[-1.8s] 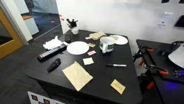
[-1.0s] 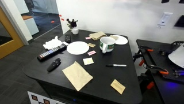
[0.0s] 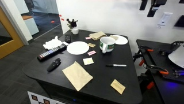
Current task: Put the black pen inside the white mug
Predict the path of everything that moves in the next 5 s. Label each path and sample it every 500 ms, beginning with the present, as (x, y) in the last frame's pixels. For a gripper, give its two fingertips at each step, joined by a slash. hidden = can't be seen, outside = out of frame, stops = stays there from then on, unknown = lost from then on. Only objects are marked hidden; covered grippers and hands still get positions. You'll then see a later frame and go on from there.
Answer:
marker pen with black cap: (116, 66) (116, 66) (116, 66) (116, 66) (116, 66) (116, 66) (116, 66) (116, 66) (116, 65) (115, 64) (112, 55)
gripper: (141, 10)/(149, 16) (133, 24)/(139, 32) (124, 37)/(128, 45) (123, 47)/(126, 56) (120, 53)/(122, 63) (116, 55)/(119, 65) (113, 57)/(116, 67) (113, 59)/(115, 68) (113, 63)/(114, 66) (113, 64)/(113, 65) (108, 55)/(108, 57)

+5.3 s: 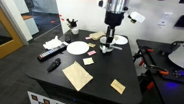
marker pen with black cap: (111, 46) (111, 35) (110, 31) (107, 27) (107, 24) (108, 22) hidden hidden hidden hidden hidden
gripper: (107, 46)/(107, 47) (107, 34)/(107, 35) (107, 32)/(107, 33) (104, 26)/(103, 27) (105, 22)/(104, 23) (108, 19)/(106, 20) (108, 21)/(106, 22) (107, 24)/(105, 25) (107, 28)/(105, 29) (107, 31)/(104, 32) (110, 30)/(101, 33)

